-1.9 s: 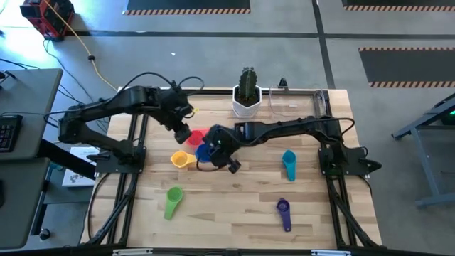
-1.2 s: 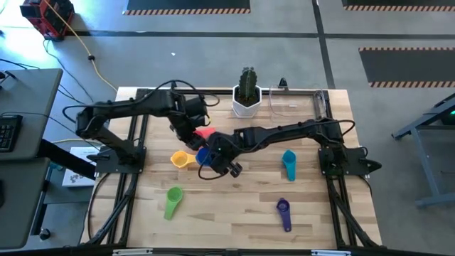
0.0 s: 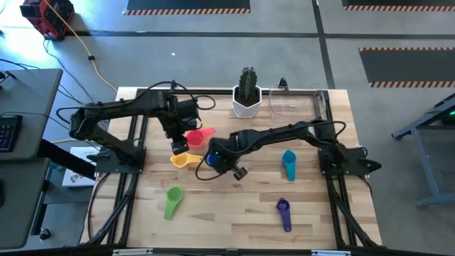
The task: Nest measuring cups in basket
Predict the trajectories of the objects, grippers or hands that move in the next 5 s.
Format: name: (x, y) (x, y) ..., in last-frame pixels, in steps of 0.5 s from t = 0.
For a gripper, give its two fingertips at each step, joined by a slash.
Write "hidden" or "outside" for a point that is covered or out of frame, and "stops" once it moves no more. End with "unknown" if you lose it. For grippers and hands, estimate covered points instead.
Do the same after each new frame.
robot's left gripper: (181, 142)/(183, 148) (180, 141)/(182, 147) (179, 141)/(181, 147) (179, 141)/(181, 147) (182, 135)/(183, 141) (195, 132)/(196, 138) (203, 134)/(204, 140) (212, 138)/(214, 144) (215, 148)/(216, 154) stops
robot's right gripper: (222, 168)/(221, 168) (222, 170)/(222, 170) (223, 170)/(221, 168) (221, 168)/(219, 164) (229, 169)/(228, 165) (234, 174)/(234, 169) (235, 170)/(236, 165) (239, 167)/(240, 162) stops

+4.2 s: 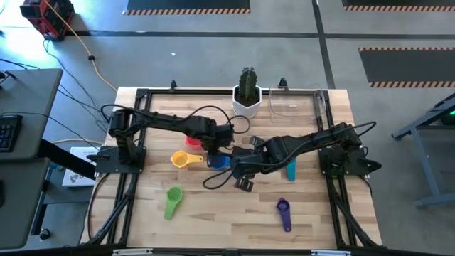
blue measuring cup: (223, 162) (223, 162) (223, 162) (222, 162) (217, 157) (209, 142) (204, 138) (200, 133) stops
robot's left gripper: (215, 148)/(216, 154) (216, 149)/(217, 156) (216, 150)/(216, 156) (217, 153)/(217, 154) (212, 151)/(212, 151) (199, 131)/(199, 131) (192, 129)/(192, 129) (189, 128)/(189, 128) (186, 128)/(187, 128) (186, 127)/(188, 129) (180, 120)/(183, 122)

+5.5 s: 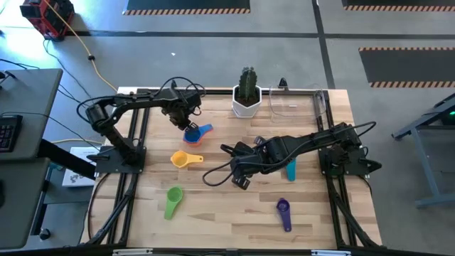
blue measuring cup: (197, 134) (200, 135) (210, 137) (216, 139) stops
red measuring cup: (197, 137) (200, 138) (210, 140) (216, 142) stops
robot's left gripper: (181, 126)/(183, 128) (186, 134)/(187, 135) (196, 137)/(197, 138) (205, 140)/(206, 142) (201, 142)/(202, 143) (191, 147)/(192, 149) (182, 155)/(182, 157) (173, 160)/(173, 162) (172, 162)/(174, 167) (179, 159)/(181, 165) (180, 160)/(182, 165)
robot's right gripper: (240, 165)/(243, 161) (240, 165)/(243, 161) (238, 165)/(241, 161) (238, 165)/(241, 161) (238, 165)/(240, 161) (236, 165)/(239, 161) (236, 165)/(239, 160) (234, 165)/(238, 158) (240, 158)/(241, 150) (240, 152)/(241, 144) (239, 150)/(241, 143)

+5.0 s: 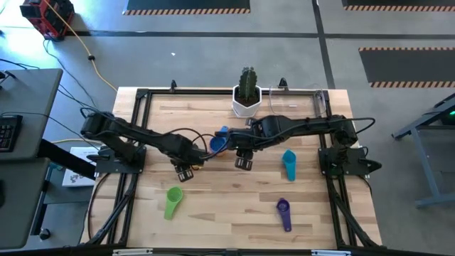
yellow measuring cup: (186, 161) (186, 161) (186, 161) (188, 159) (191, 155) (200, 148) (215, 140) (217, 140) stops
robot's left gripper: (180, 160)/(182, 165) (182, 160)/(184, 166) (182, 161)/(184, 166) (181, 163)/(182, 165) (182, 166)/(182, 166) (200, 155)/(200, 156) (218, 147)/(219, 148) (220, 144)/(220, 144) (222, 145)/(222, 145) (221, 145)/(223, 146) (218, 142)/(222, 143)
robot's right gripper: (239, 150)/(241, 143) (239, 150)/(241, 143) (239, 150)/(241, 143) (239, 150)/(241, 143) (239, 148)/(242, 141) (238, 137)/(243, 132) (243, 127)/(248, 122) (252, 114)/(258, 109) stops

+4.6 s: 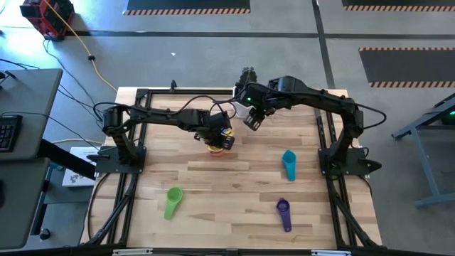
red measuring cup: (218, 143) (218, 143) (218, 143) (218, 143) (218, 143) (218, 143) (218, 143) (218, 143) (217, 146) (216, 150) (215, 154)
yellow measuring cup: (219, 142) (219, 142) (219, 142) (219, 142) (219, 142) (218, 142) (218, 142) (218, 142) (217, 144) (215, 148) (215, 152)
robot's left gripper: (220, 145)/(223, 146) (215, 140)/(219, 142) (196, 129)/(200, 132) (191, 119)/(194, 122) (192, 122)/(195, 125) (199, 124)/(202, 126) (203, 127)/(206, 130) (215, 130)/(217, 132) (217, 133)/(219, 136) (218, 137)/(220, 140) (215, 146)/(216, 149)
robot's right gripper: (254, 114)/(259, 108) (254, 117)/(259, 111) (255, 130)/(260, 125) (238, 147)/(244, 145) (231, 146)/(236, 146) (233, 138)/(239, 138) (231, 138)/(237, 138) (230, 136)/(236, 136) (229, 138)/(234, 138) (227, 142)/(232, 141) (225, 153)/(231, 153)

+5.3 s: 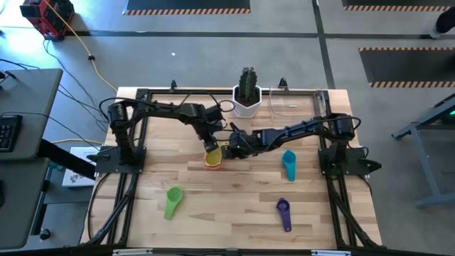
robot's left gripper: (212, 143)/(213, 147) (200, 131)/(202, 135) (188, 138)/(190, 143) (183, 154)/(185, 158) (181, 164)/(184, 168) (177, 172)/(181, 176) (173, 180)/(177, 183) (171, 190)/(175, 194) (168, 185)/(172, 189) stops
robot's right gripper: (226, 156)/(231, 156) (233, 159)/(239, 159) (234, 169)/(240, 169) (231, 175)/(236, 174) (233, 179)/(237, 175) (239, 184)/(241, 178) (244, 190)/(246, 183) stops

